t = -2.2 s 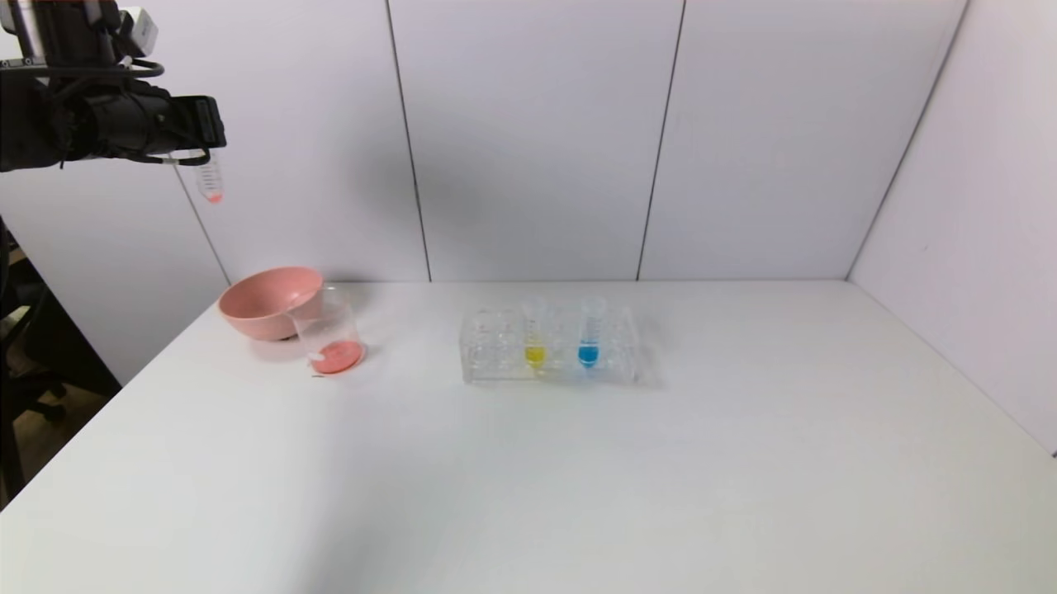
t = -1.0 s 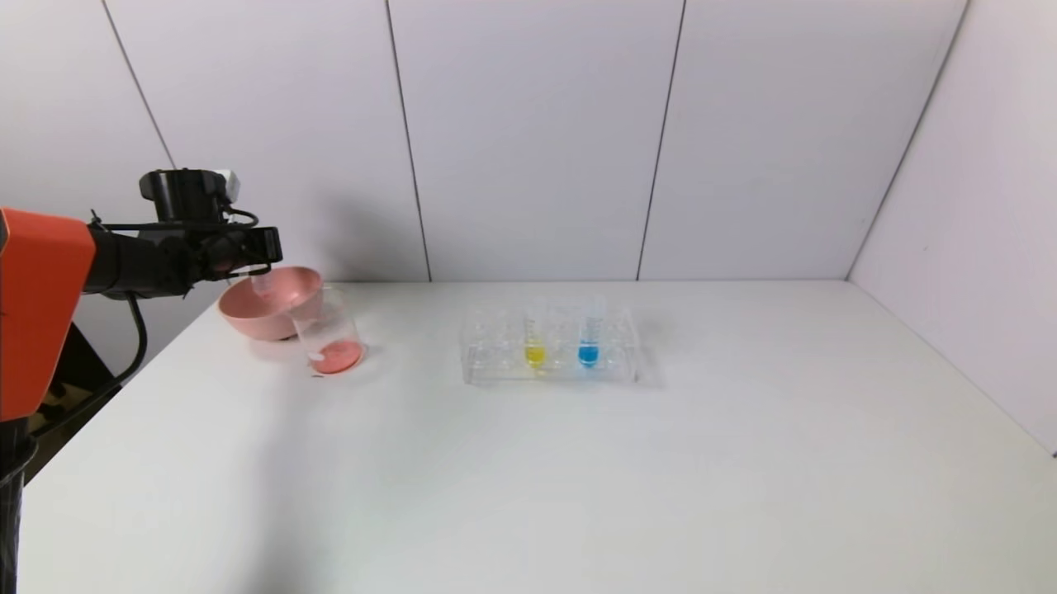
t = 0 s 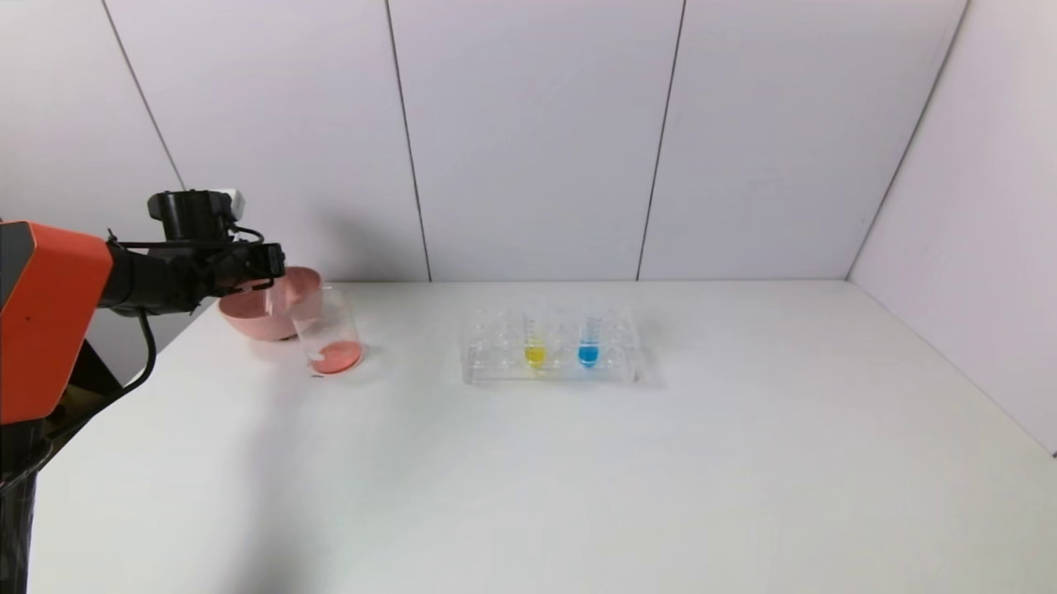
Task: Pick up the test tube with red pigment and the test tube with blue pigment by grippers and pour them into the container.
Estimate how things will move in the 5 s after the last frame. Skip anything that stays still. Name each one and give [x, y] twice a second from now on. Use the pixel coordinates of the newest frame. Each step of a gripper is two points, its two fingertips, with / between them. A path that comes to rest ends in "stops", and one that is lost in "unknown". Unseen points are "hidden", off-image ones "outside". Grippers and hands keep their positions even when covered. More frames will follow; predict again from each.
robot's left gripper: [251, 258]/[279, 256] [231, 253]/[292, 247] [209, 218]/[276, 213] [207, 194]/[283, 191] [221, 196]/[305, 197] [211, 221]/[302, 229] [252, 244]/[342, 265] [291, 259]/[377, 286] [320, 272]/[404, 304] [409, 295]/[490, 335] [484, 317]/[565, 355]

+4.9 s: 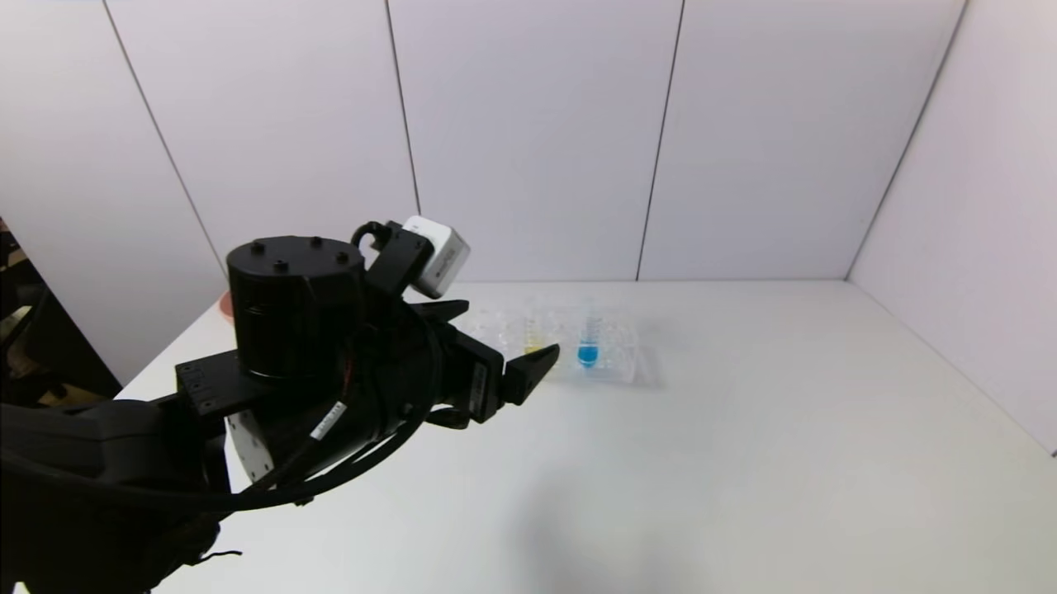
robot's left gripper: [467, 310]/[547, 349] [519, 329]/[598, 365] [554, 321]/[631, 352] [569, 315]/[644, 341] [570, 308]/[641, 327] [568, 302]/[635, 319] [568, 305]/[634, 322] [591, 309]/[618, 316] [599, 310]/[615, 314] [601, 302]/[617, 307] [605, 287]/[622, 291]

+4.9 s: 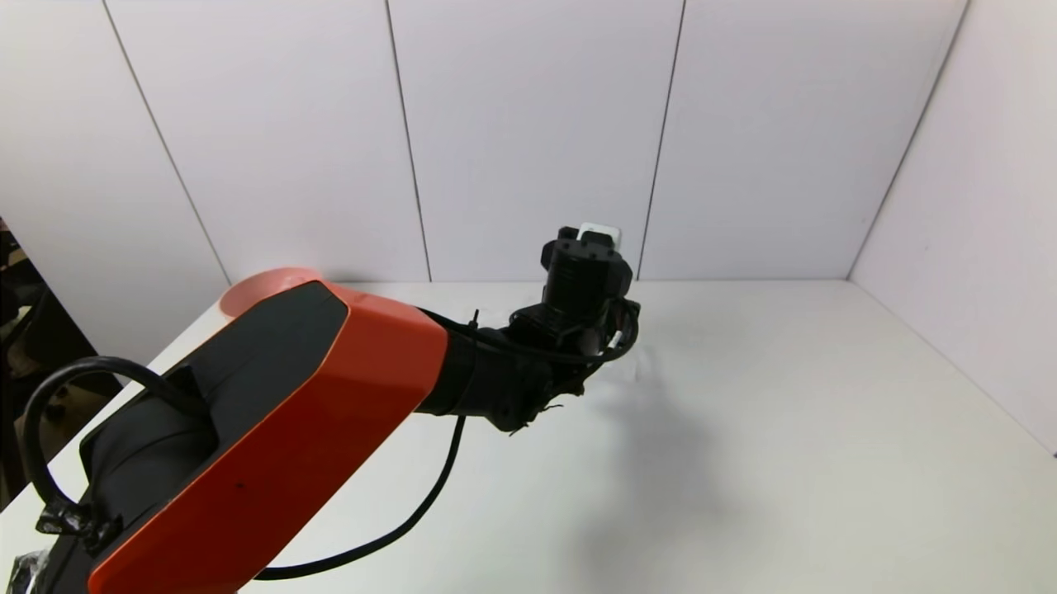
test tube with blue pigment: hidden hidden hidden hidden [549, 181] [477, 158] [397, 151] [320, 163] [252, 178] [222, 194] [228, 211]
robot's left gripper: [604, 293]/[620, 298] [608, 264]/[625, 268] [609, 235]/[627, 238] [595, 197]/[615, 201] [545, 141]/[566, 143] [473, 119]/[494, 121] [391, 123]/[411, 124] [311, 132]/[330, 133] [237, 151]/[256, 151] [201, 169]/[220, 168] [218, 185]/[236, 186]

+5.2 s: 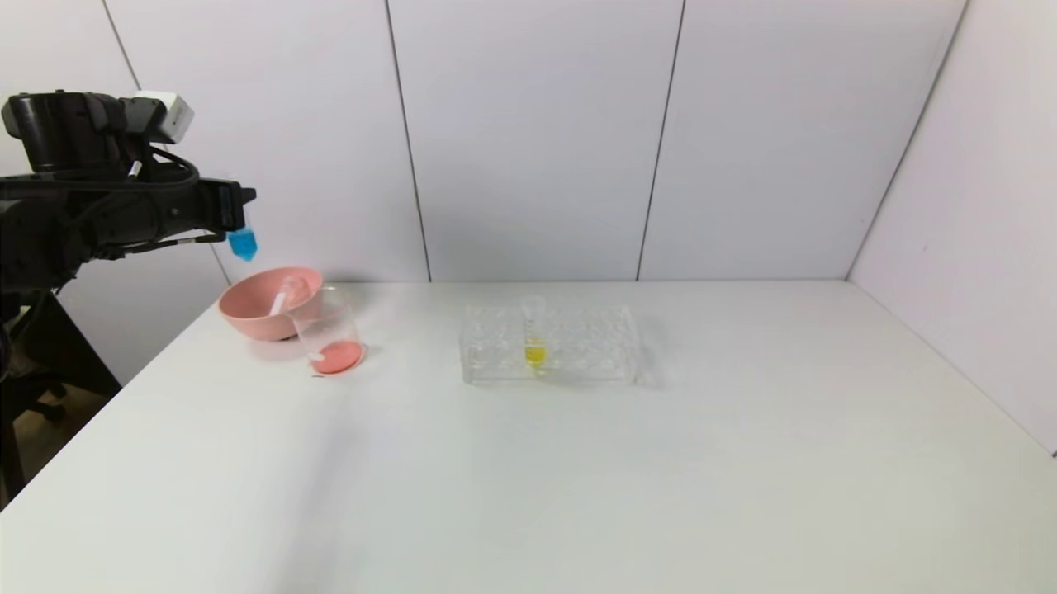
test tube with blue pigment: [236, 216] [227, 229] [225, 234] [225, 237] [217, 240] [209, 242] [205, 243] [201, 250] [204, 257] [218, 262] [228, 265]
robot's left gripper: [227, 190]/[244, 191] [224, 201]/[240, 205] [227, 210]/[243, 217] [228, 212]/[244, 219] [231, 212]/[246, 221] [223, 219]/[236, 230] [222, 218]/[232, 230] [219, 231]/[226, 244] [229, 236]/[236, 249] [236, 244]/[243, 257] [253, 248]/[259, 261]

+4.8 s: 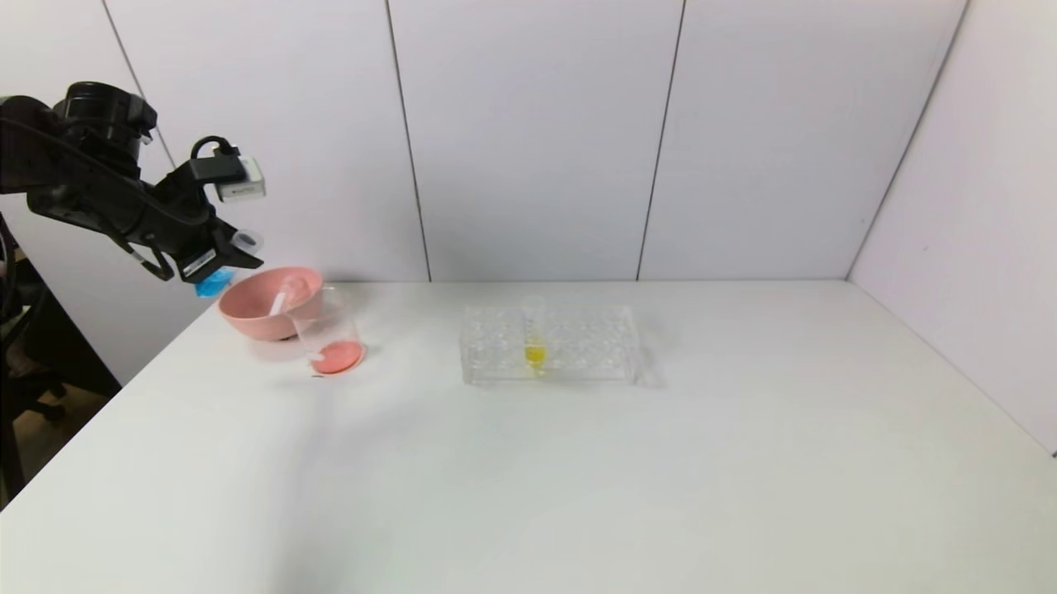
test tube with blue pigment: [226, 264] [232, 267] [241, 269] [243, 271] [249, 272] [252, 275] [251, 275] stops
robot's left gripper: [249, 246]/[255, 259] [257, 249]/[262, 263] [264, 250]/[269, 264] [267, 253]/[271, 267] [273, 254]/[277, 268] stops

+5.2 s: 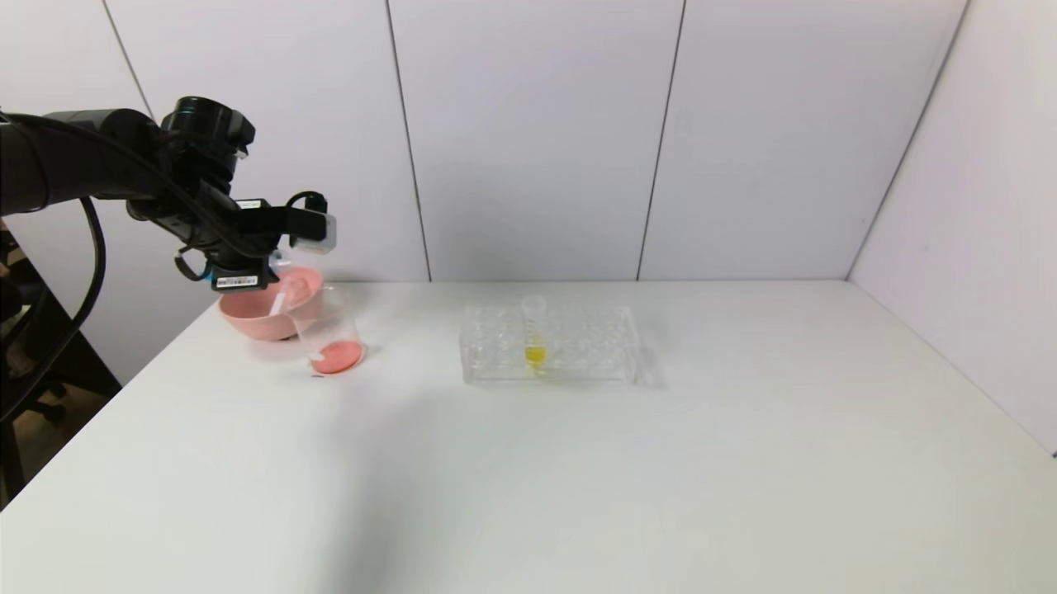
test tube with blue pigment: [246, 269] [246, 269] [249, 270] [244, 280] [232, 294] [232, 301] [237, 302] stops
robot's left gripper: [275, 259]/[274, 274] [275, 259]/[274, 274] [274, 259]/[274, 274] [271, 265]/[271, 280] [262, 283]/[261, 299] [266, 293]/[264, 309] [269, 293]/[267, 309] [274, 292]/[272, 308] [273, 293]/[272, 309] stops

